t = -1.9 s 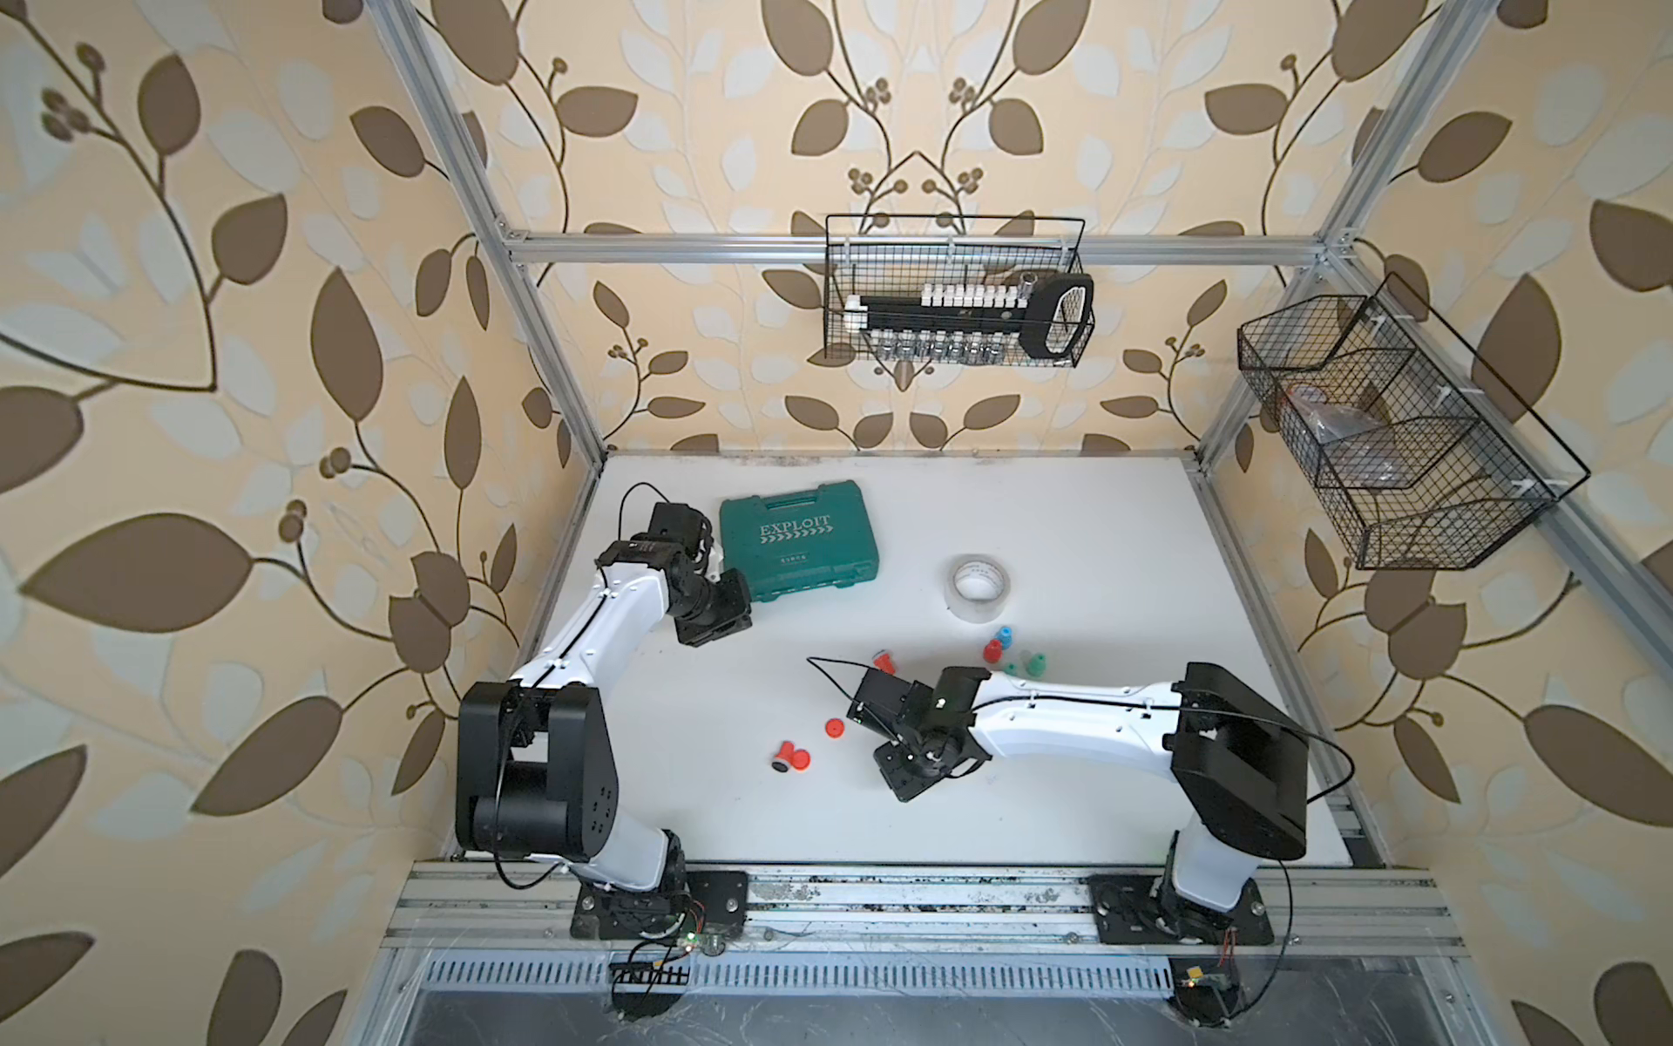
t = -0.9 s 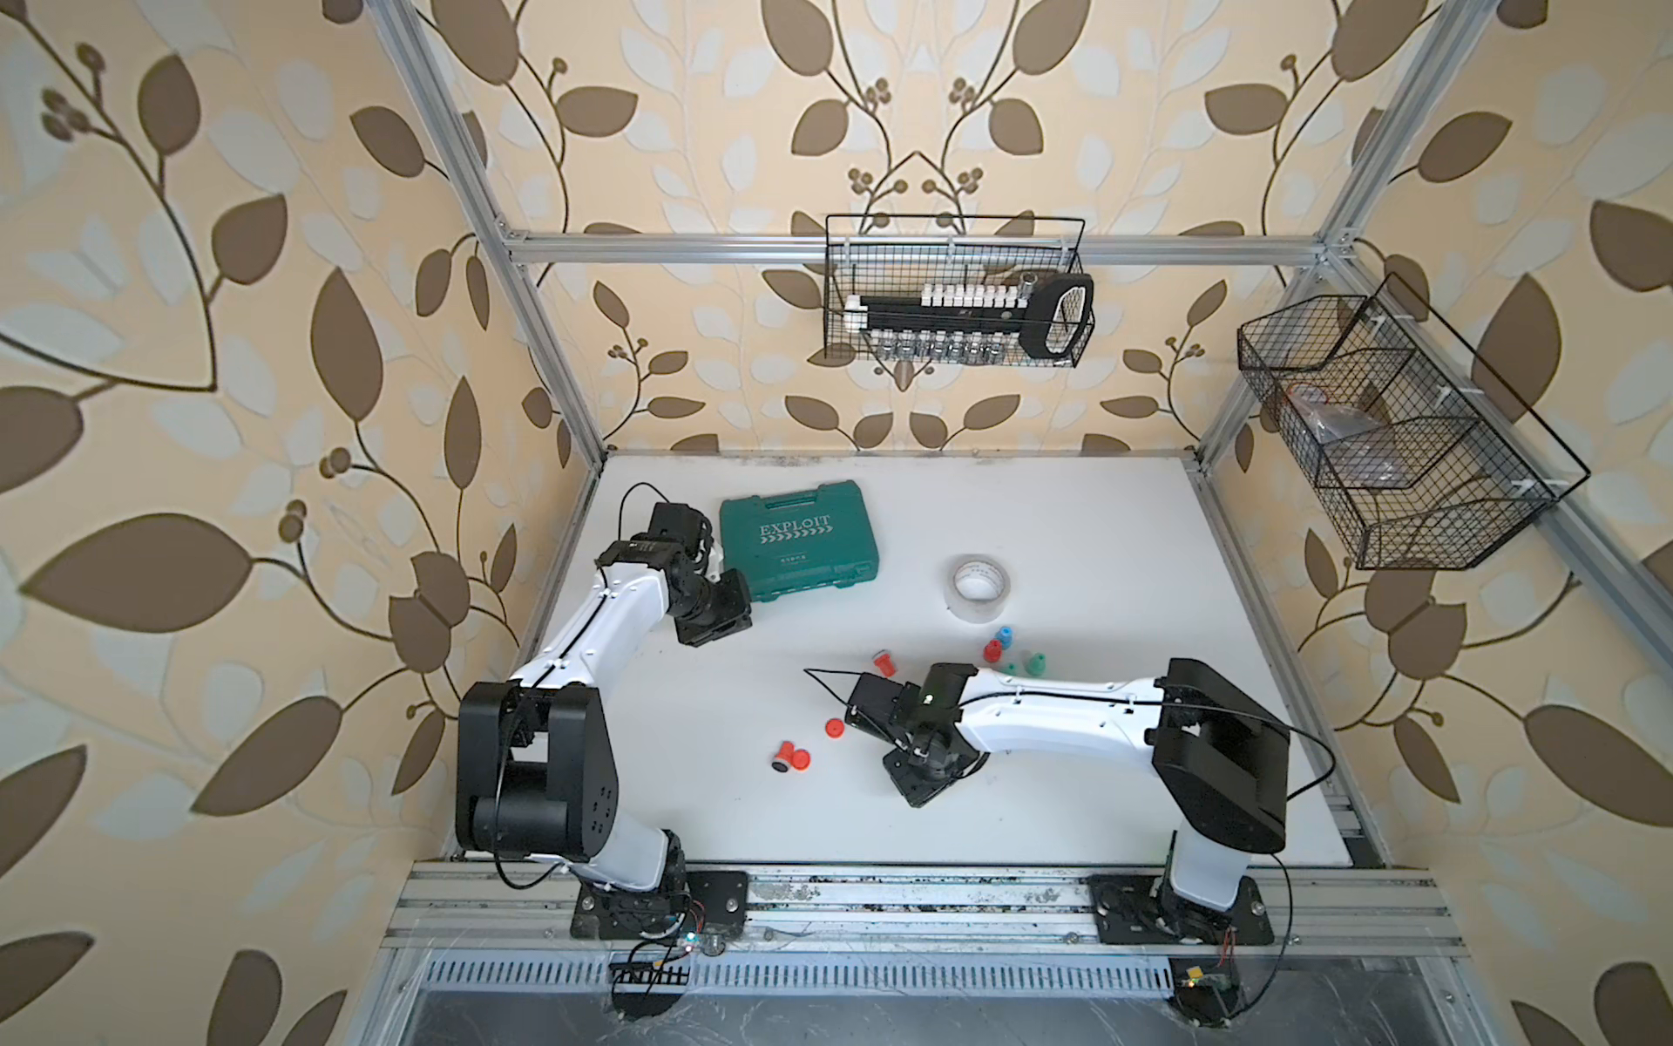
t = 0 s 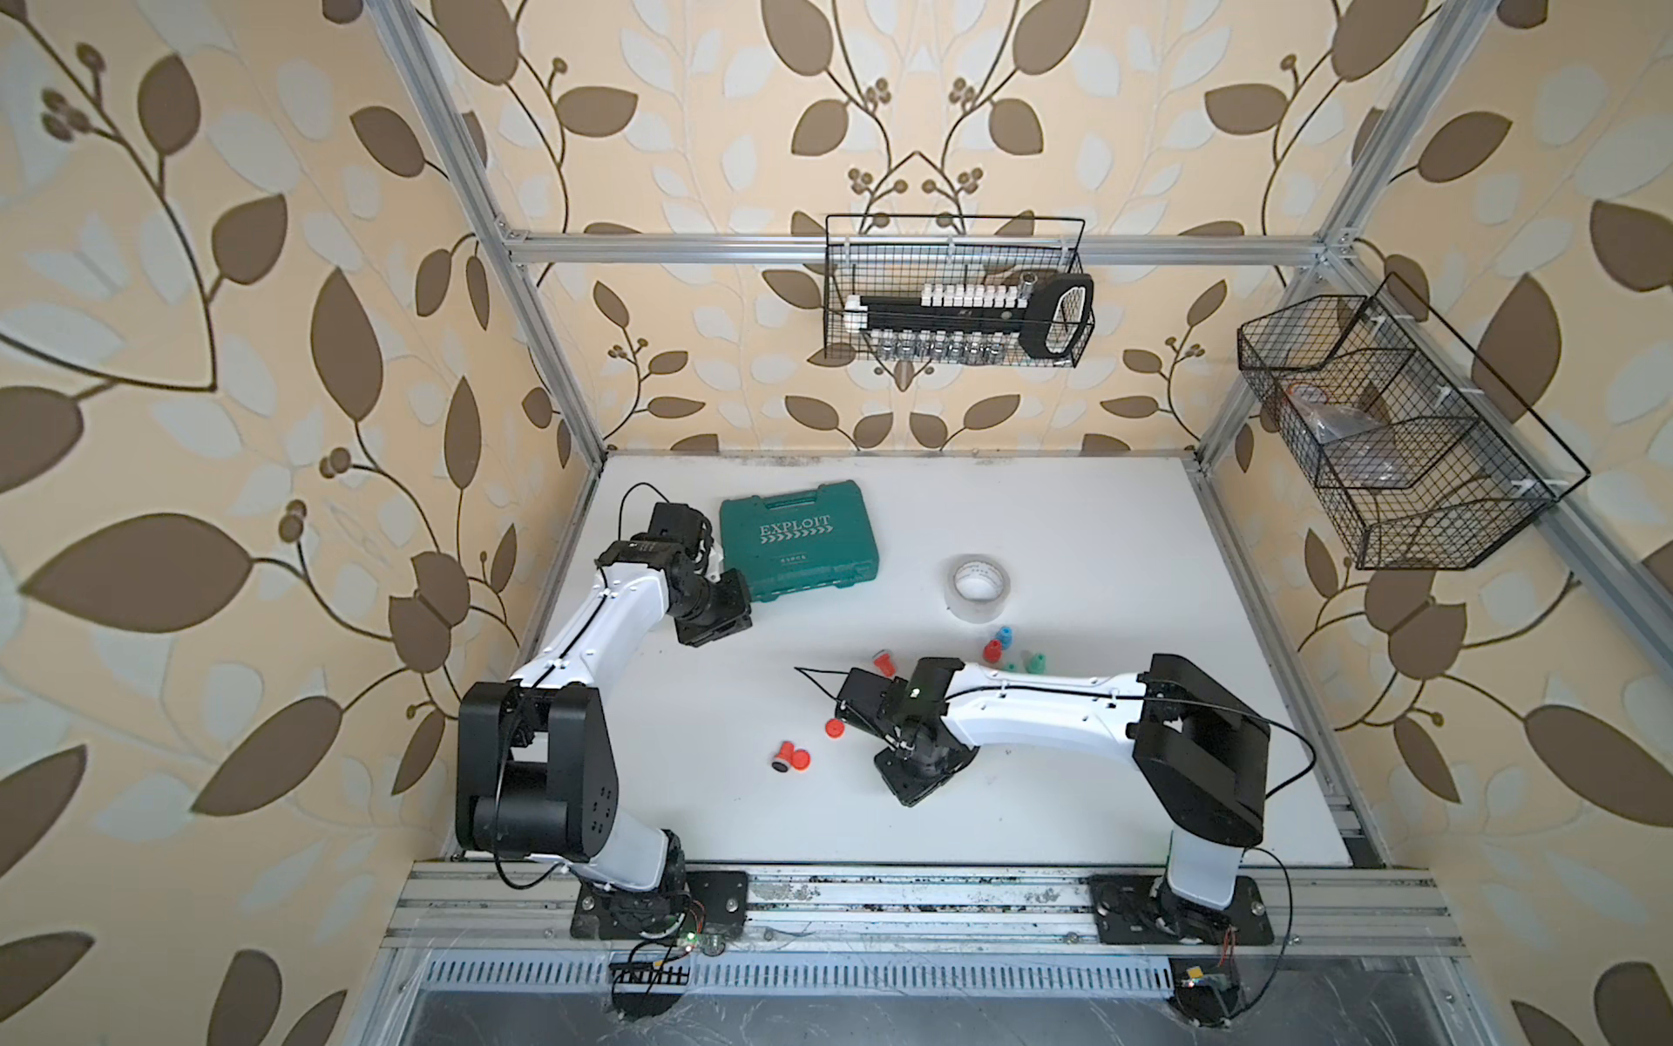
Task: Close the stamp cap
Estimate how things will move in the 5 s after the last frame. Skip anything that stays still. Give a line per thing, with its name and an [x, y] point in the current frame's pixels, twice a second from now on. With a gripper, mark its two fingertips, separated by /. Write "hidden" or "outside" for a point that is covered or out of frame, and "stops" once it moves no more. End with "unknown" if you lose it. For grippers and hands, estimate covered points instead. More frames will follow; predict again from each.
robot's right gripper: [918, 789]/[923, 785] [911, 785]/[917, 782] [923, 764]/[929, 761] [974, 726]/[979, 724] [1028, 689]/[1035, 689] [1032, 689]/[1048, 687] [1023, 668]/[1039, 664] [929, 680]/[944, 674] [883, 670]/[896, 664] stops

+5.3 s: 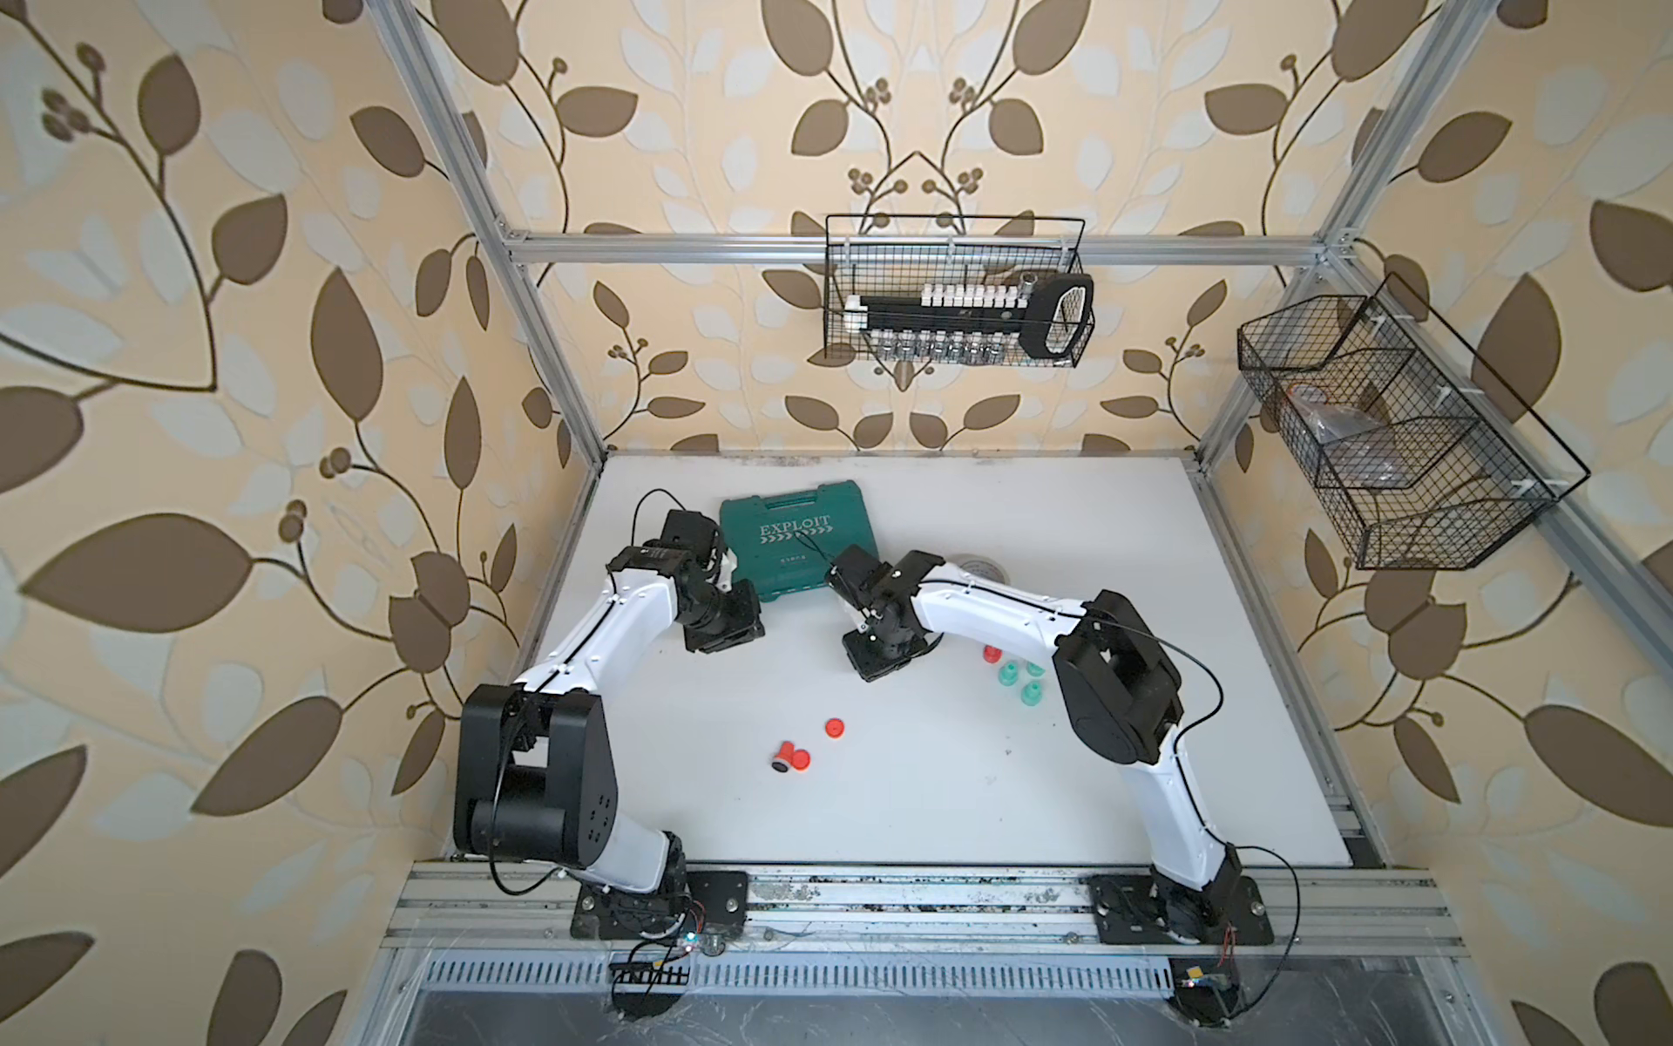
robot's left gripper: [753, 636]/[763, 631] [754, 625]/[769, 619] [760, 624]/[776, 616] [769, 627]/[787, 620] [782, 633]/[800, 627] [821, 641]/[841, 634] [871, 649]/[899, 638] [905, 678]/[937, 668] [916, 677]/[938, 670] [922, 672]/[939, 666] [939, 647]/[955, 641]
robot's right gripper: [872, 668]/[877, 665] [877, 660]/[882, 657] [879, 669]/[884, 666] [885, 672]/[890, 669] [893, 663]/[898, 659] [935, 659]/[940, 655] [924, 674]/[927, 668] [924, 676]/[926, 669] [923, 686]/[924, 678] [926, 681]/[928, 673] [952, 670]/[963, 634]

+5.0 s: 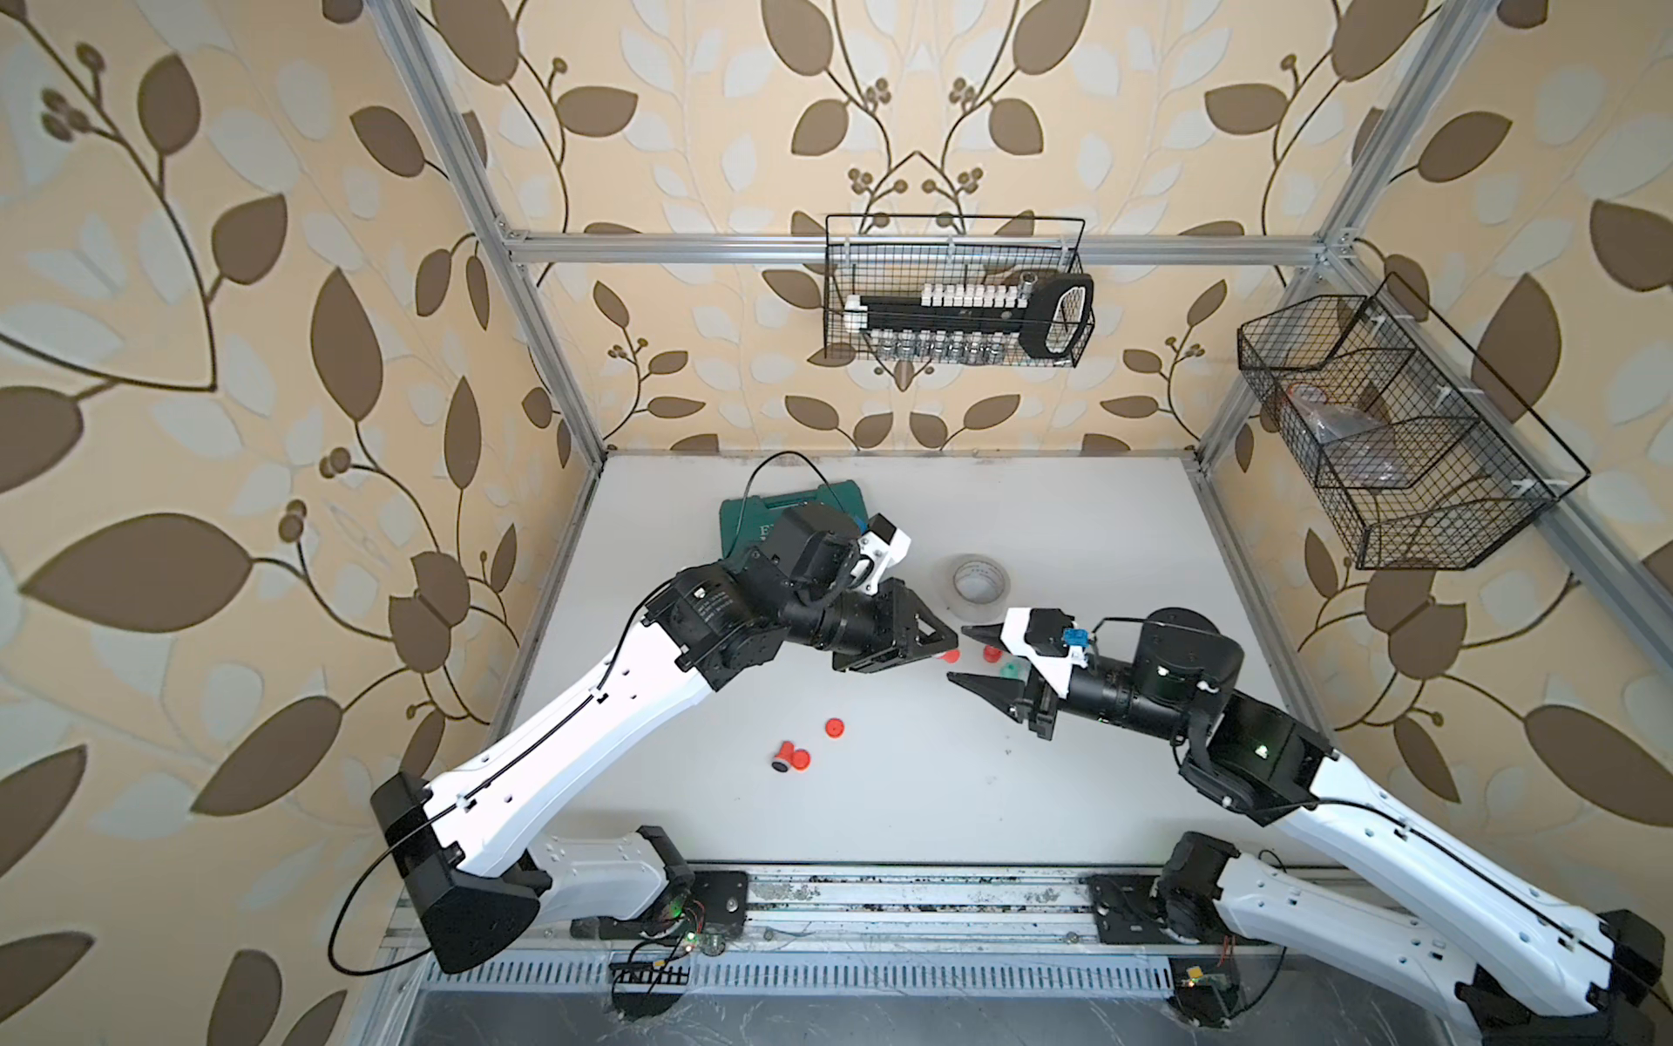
small red stamp: [944, 651] [973, 615] [973, 609] [970, 604] [973, 609] [970, 606] [970, 601] [968, 600] [961, 603] [967, 610] [977, 617]
robot's left gripper: [939, 647]/[955, 641] [966, 608]/[975, 600] [965, 602]/[972, 594] [966, 600]/[972, 592] [967, 601]/[973, 593] [964, 600]/[970, 592] [966, 594]/[970, 586] [967, 593]/[969, 585] [941, 598]/[953, 587] [889, 616]/[918, 605] [828, 679]/[852, 676]
robot's right gripper: [952, 670]/[963, 634] [978, 645]/[987, 600] [967, 620]/[972, 585] [964, 612]/[967, 594] [967, 616]/[970, 594] [962, 609]/[965, 593] [963, 605]/[965, 587] [963, 600]/[965, 588] [952, 604]/[954, 593] [991, 611]/[994, 602] [976, 626]/[980, 618]

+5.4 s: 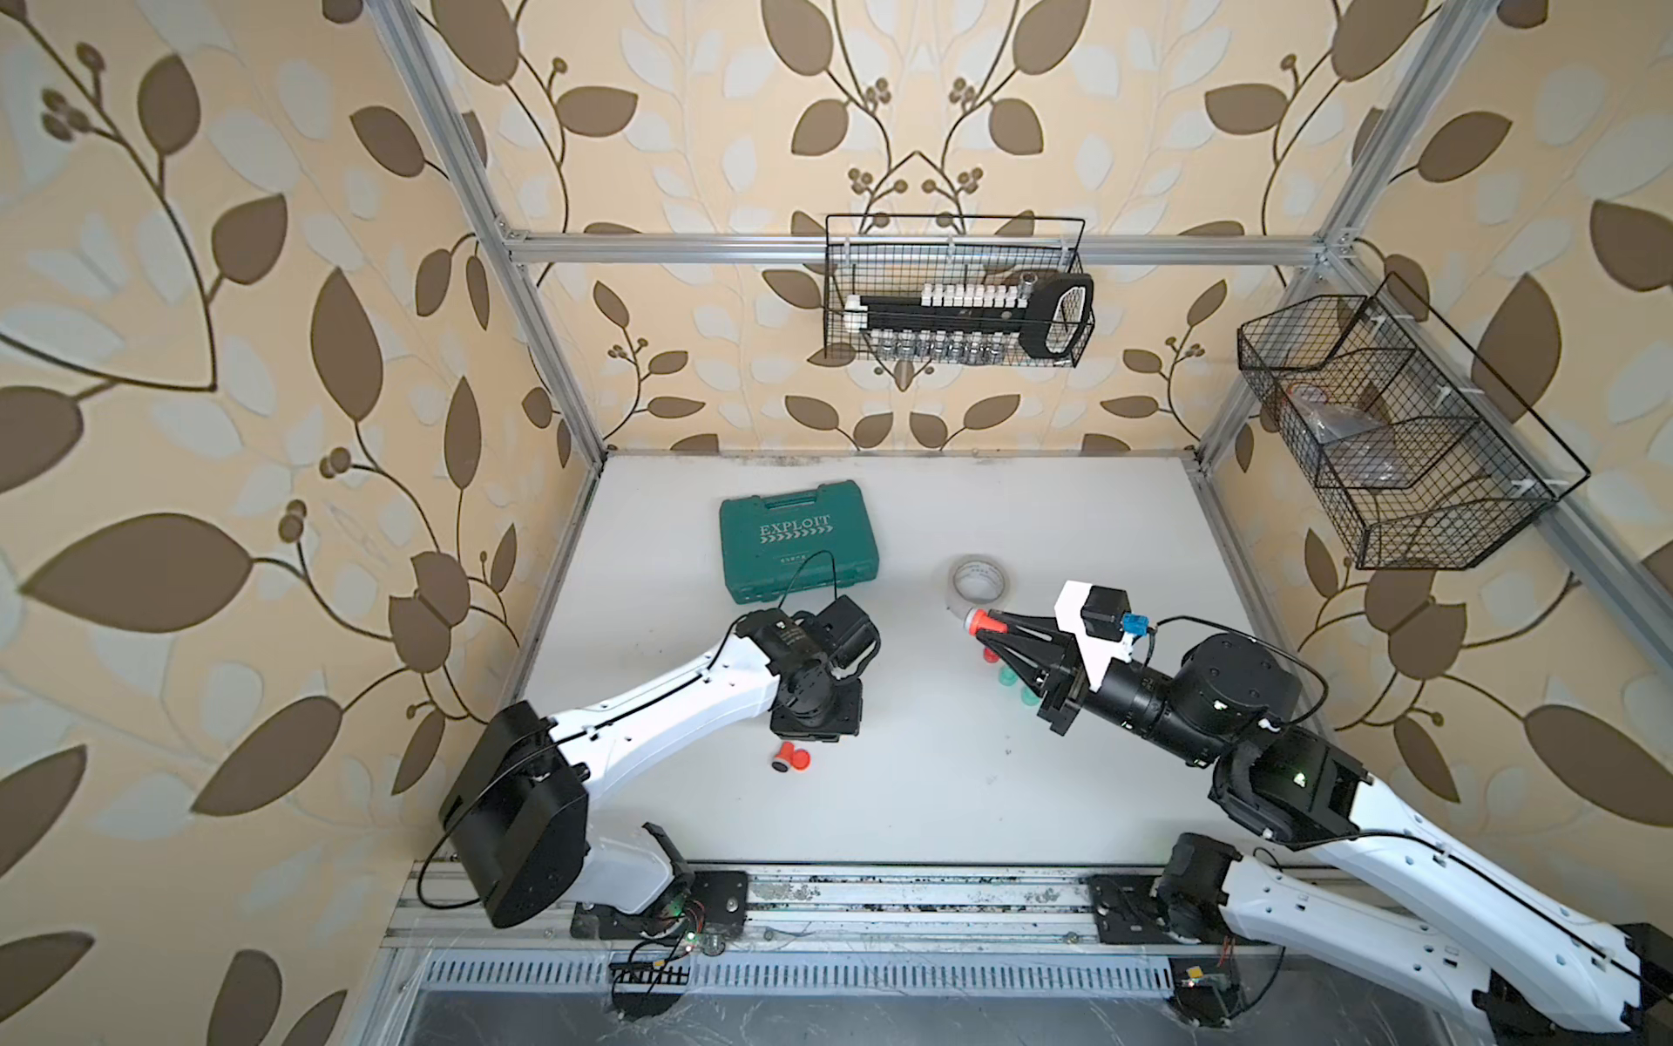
robot's left gripper: [831, 730]/[835, 730] [836, 729]/[837, 729] [835, 729]/[836, 729] [875, 734]/[876, 735] [907, 740]/[908, 740] [879, 687]/[881, 687] [774, 623]/[775, 623] [755, 628]/[757, 628] stops
robot's right gripper: [983, 628]/[987, 621] [992, 631]/[996, 624] [997, 631]/[1001, 624] [999, 629]/[1003, 623] [1000, 632]/[1004, 626] [1002, 615]/[1007, 610] [971, 627]/[977, 624] [927, 689]/[933, 686] [907, 742]/[913, 739] stops

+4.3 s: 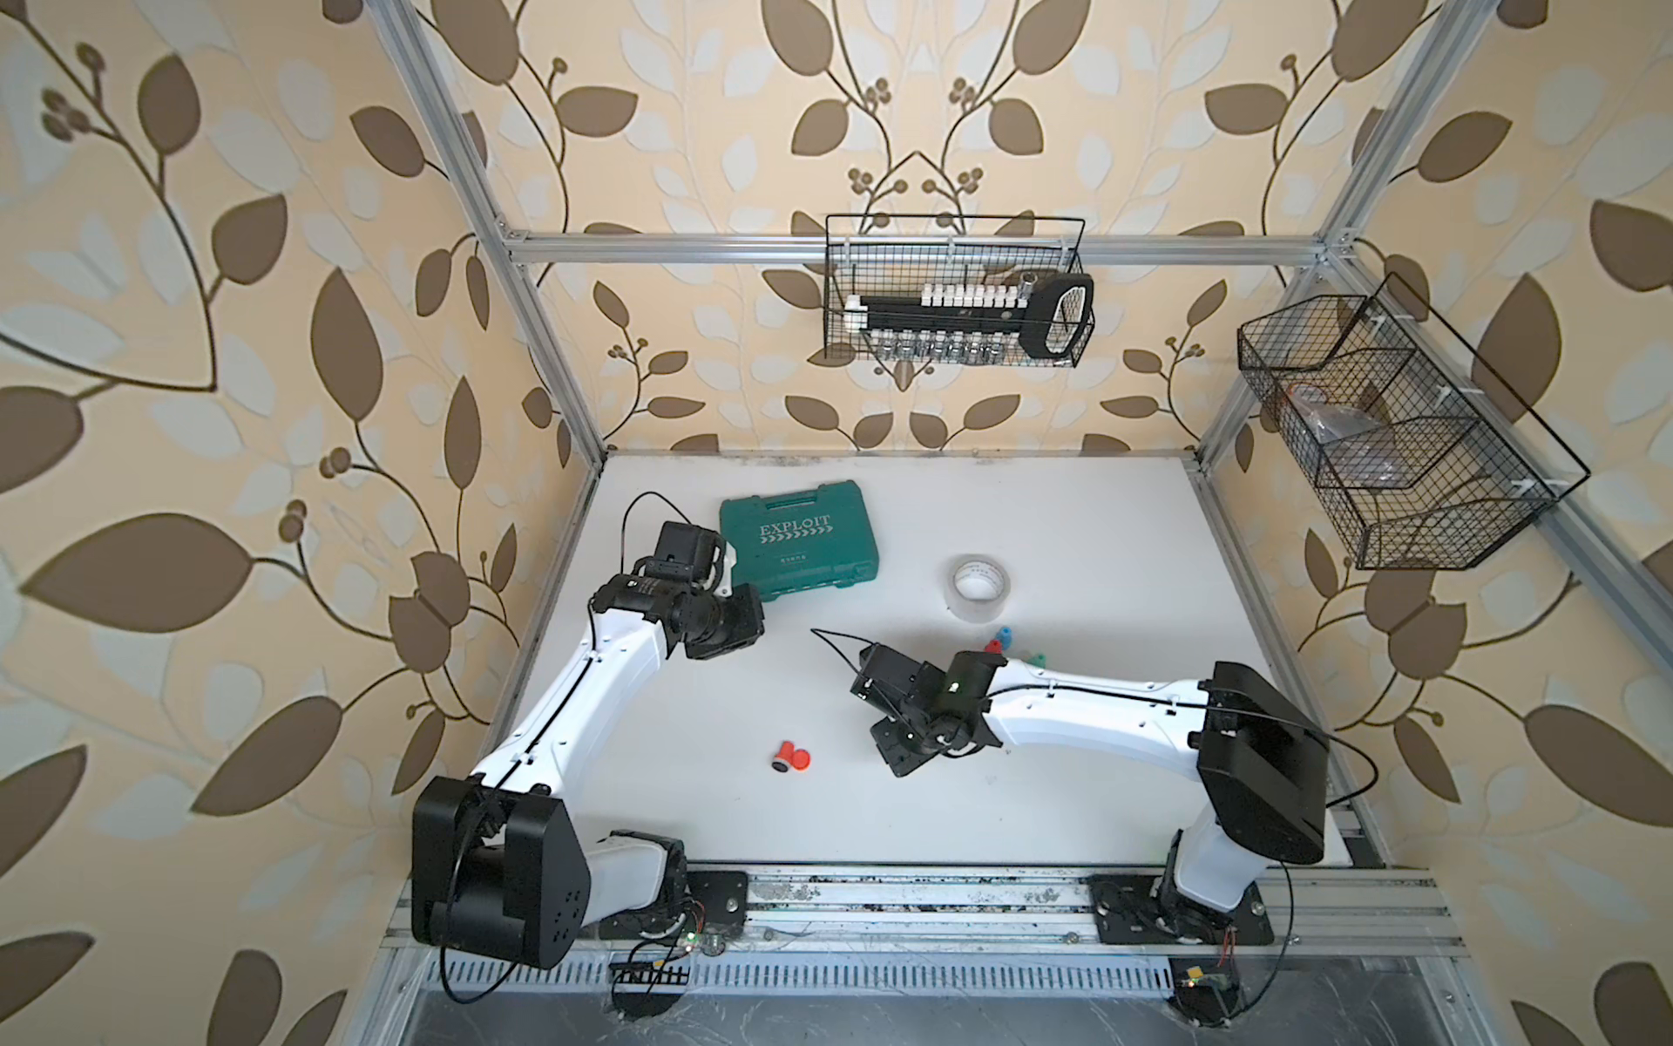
robot's right gripper: [897, 745]/[902, 742] [898, 742]/[904, 739] [899, 744]/[904, 740] [901, 742]/[906, 739] [902, 748]/[907, 745] [898, 752]/[903, 749] [882, 749]/[887, 746] [883, 749]/[889, 746] [878, 742]/[883, 738] [858, 734]/[864, 732] [860, 734]/[866, 731]

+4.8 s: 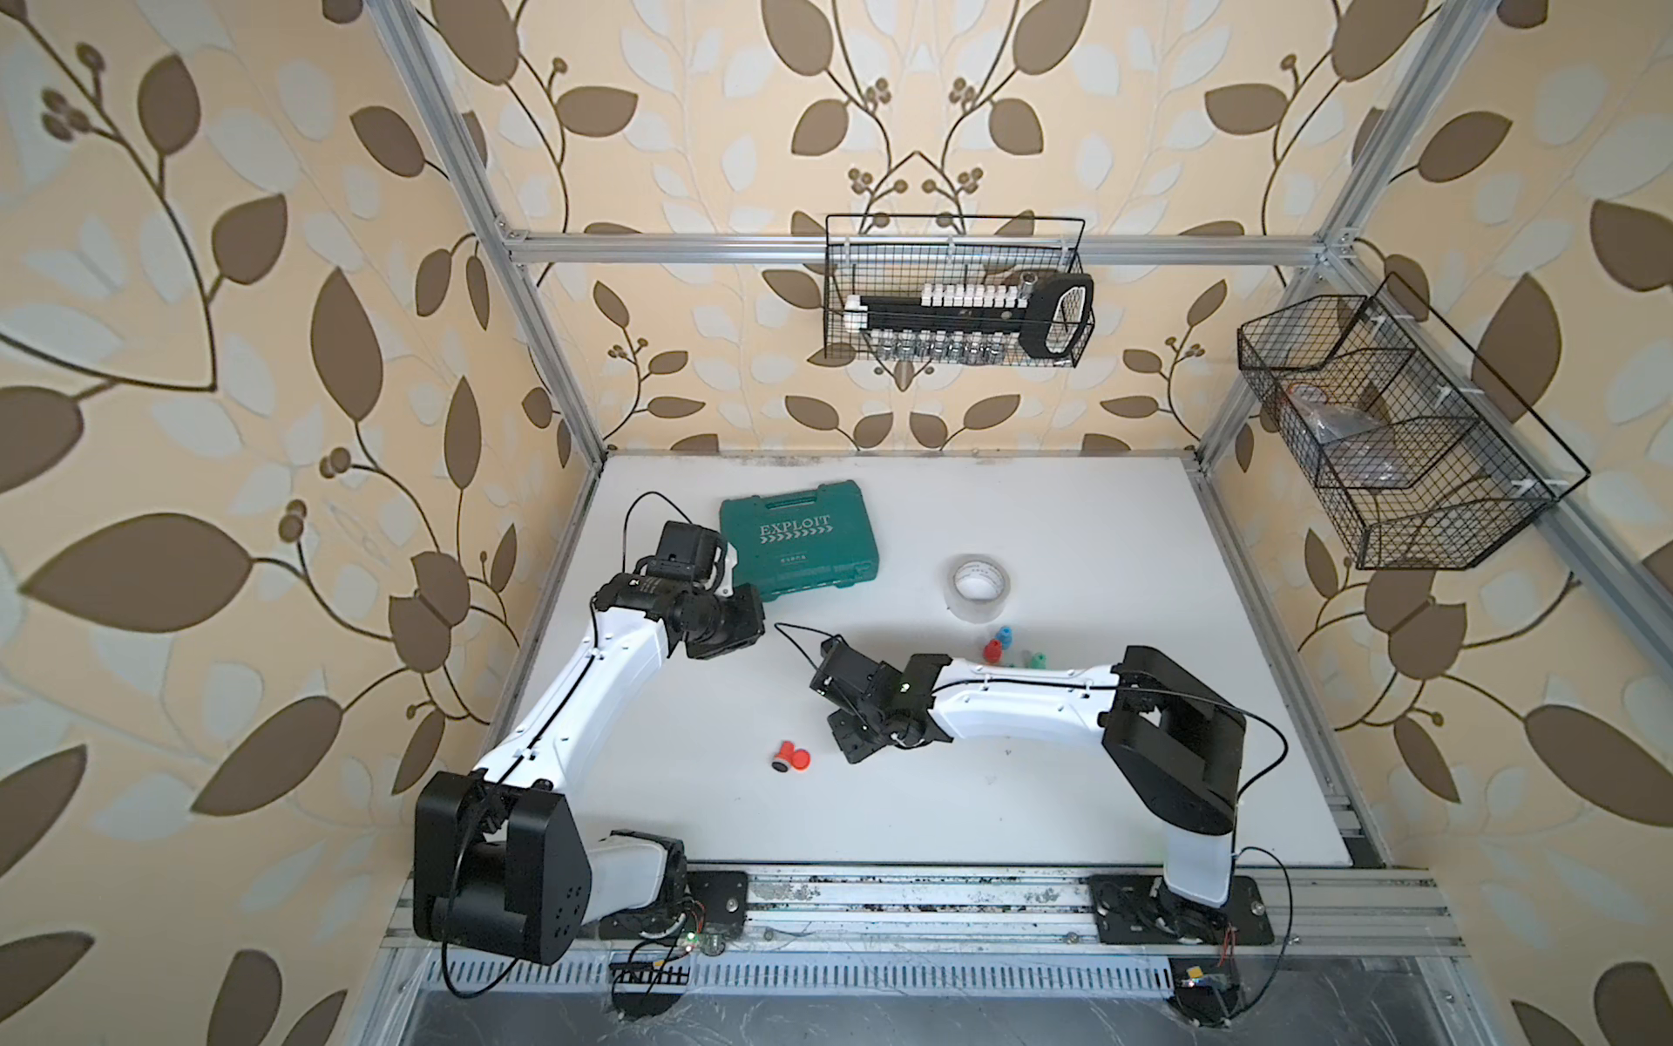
robot's left gripper: [759, 630]/[762, 628] [759, 630]/[762, 628] [759, 630]/[762, 628] [759, 630]/[762, 628] [758, 630]/[763, 628] [760, 666]/[774, 662] [761, 757]/[778, 751] [770, 775]/[791, 767] [781, 761]/[802, 755] [792, 729]/[813, 725] [765, 700]/[788, 692]
robot's right gripper: [859, 734]/[864, 731] [903, 712]/[908, 710] [978, 672]/[984, 670] [983, 681]/[994, 676] [989, 680]/[1003, 675] [963, 668]/[978, 661] [937, 682]/[951, 674] [934, 681]/[949, 674] [934, 682]/[949, 674] [933, 683]/[948, 675] [886, 693]/[895, 680]

